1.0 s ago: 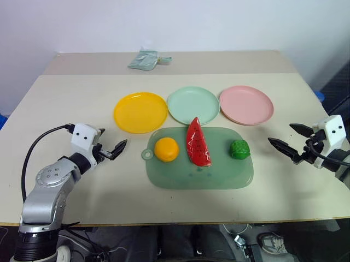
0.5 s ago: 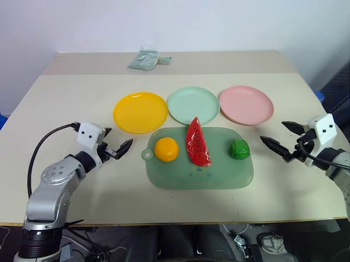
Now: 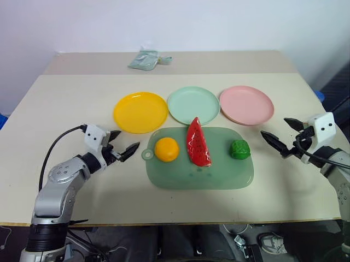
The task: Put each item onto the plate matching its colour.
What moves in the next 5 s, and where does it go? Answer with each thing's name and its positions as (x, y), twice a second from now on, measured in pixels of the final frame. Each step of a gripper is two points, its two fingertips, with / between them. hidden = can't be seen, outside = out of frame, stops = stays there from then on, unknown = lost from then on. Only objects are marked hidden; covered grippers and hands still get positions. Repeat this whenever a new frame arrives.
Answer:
orange fruit: (167, 150) (167, 150) (151, 123) (135, 97) (141, 102) (143, 104) stops
red watermelon slice: (199, 144) (199, 144) (199, 144) (199, 144) (199, 144) (198, 143) (197, 141) (249, 95) (264, 102) (261, 106) (261, 106)
round green vegetable: (240, 150) (240, 150) (240, 150) (240, 150) hidden hidden hidden (240, 150) (240, 150) (240, 150) (236, 136)
left gripper: (121, 131)/(140, 142) (159, 139)/(168, 162) (142, 119)/(155, 132) (125, 98)/(142, 103) (129, 104)/(148, 113) (133, 107)/(152, 120) (134, 112)/(153, 125) (138, 114)/(156, 128) (156, 122)/(172, 140) (160, 124)/(176, 142) (154, 123)/(170, 141)
right gripper: (284, 118)/(260, 131) (227, 130)/(213, 154) (223, 126)/(207, 149) (218, 123)/(201, 145) (214, 120)/(195, 138) (203, 122)/(186, 137) (202, 126)/(191, 138) (255, 81)/(246, 95) (266, 88)/(247, 98) (253, 134)/(239, 154) (241, 126)/(231, 139)

